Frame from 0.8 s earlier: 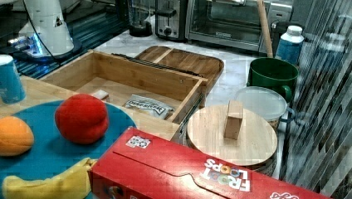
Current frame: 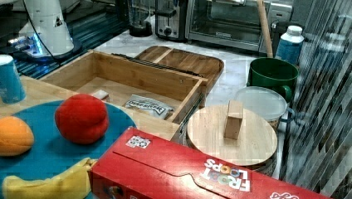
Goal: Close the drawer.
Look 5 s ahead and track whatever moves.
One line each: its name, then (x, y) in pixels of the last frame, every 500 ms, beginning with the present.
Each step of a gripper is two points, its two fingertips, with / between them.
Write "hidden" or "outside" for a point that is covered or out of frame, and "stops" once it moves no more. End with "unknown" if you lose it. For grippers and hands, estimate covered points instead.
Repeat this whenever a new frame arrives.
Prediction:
wooden drawer with black handle: (130, 90) (130, 90) (130, 90) (130, 90) (130, 90) (130, 90) (127, 93) (123, 95) (119, 98) (100, 115) (88, 125)
silver snack packet: (148, 107) (148, 107) (148, 107) (148, 107) (148, 107) (148, 107) (145, 109) (141, 113) (137, 116) hidden hidden
black robot gripper: outside outside outside (172, 31)/(181, 41) (172, 44)/(175, 47) (167, 57)/(169, 58) (162, 64)/(163, 65) (157, 69)/(158, 70) (152, 75)/(153, 76) (137, 89)/(139, 90) (127, 98)/(129, 99)

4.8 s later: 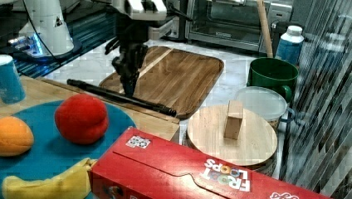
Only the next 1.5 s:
wooden drawer with black handle: (89, 124) (86, 127) (84, 129) (81, 131)
black robot gripper: (128, 97)/(130, 98) (126, 100)/(129, 101) (125, 102)/(128, 104) (124, 105)/(127, 106)

